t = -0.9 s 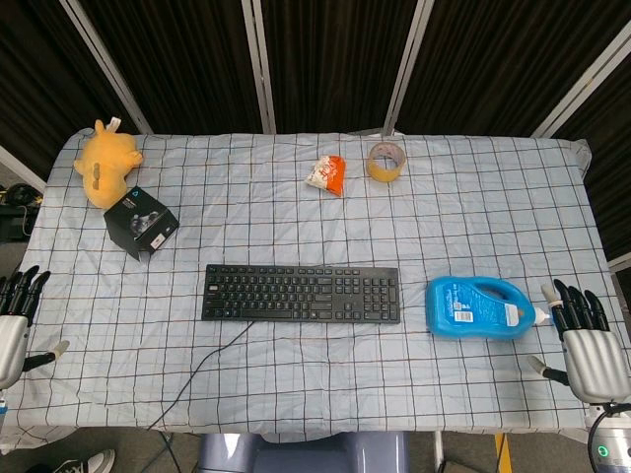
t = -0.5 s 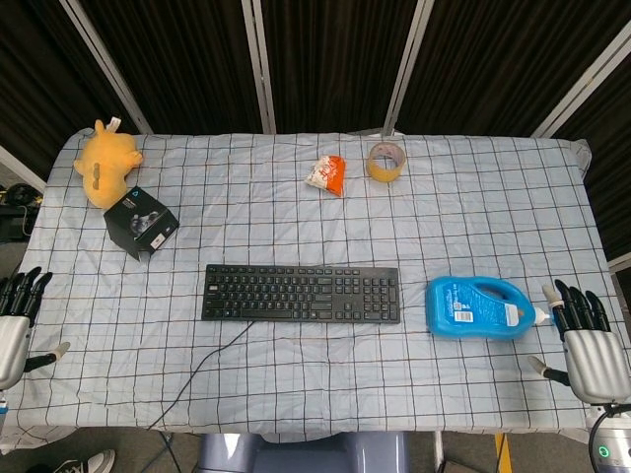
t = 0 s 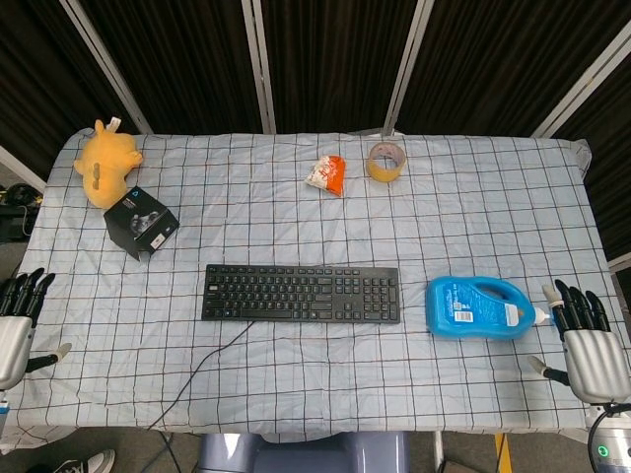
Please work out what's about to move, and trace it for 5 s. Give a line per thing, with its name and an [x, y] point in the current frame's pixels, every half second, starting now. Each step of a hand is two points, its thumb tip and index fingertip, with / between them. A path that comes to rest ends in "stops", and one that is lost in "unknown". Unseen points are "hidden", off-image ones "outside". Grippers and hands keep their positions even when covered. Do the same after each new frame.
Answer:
left robot hand: [70, 345]/[54, 275] [76, 347]/[63, 276] [124, 312]/[136, 263] [178, 303]/[202, 269] [210, 315]/[236, 287] [222, 323]/[245, 298] [229, 323]/[251, 300] [234, 324]/[256, 302] [235, 325]/[256, 304] [235, 324]/[256, 303] [214, 300]/[234, 266]

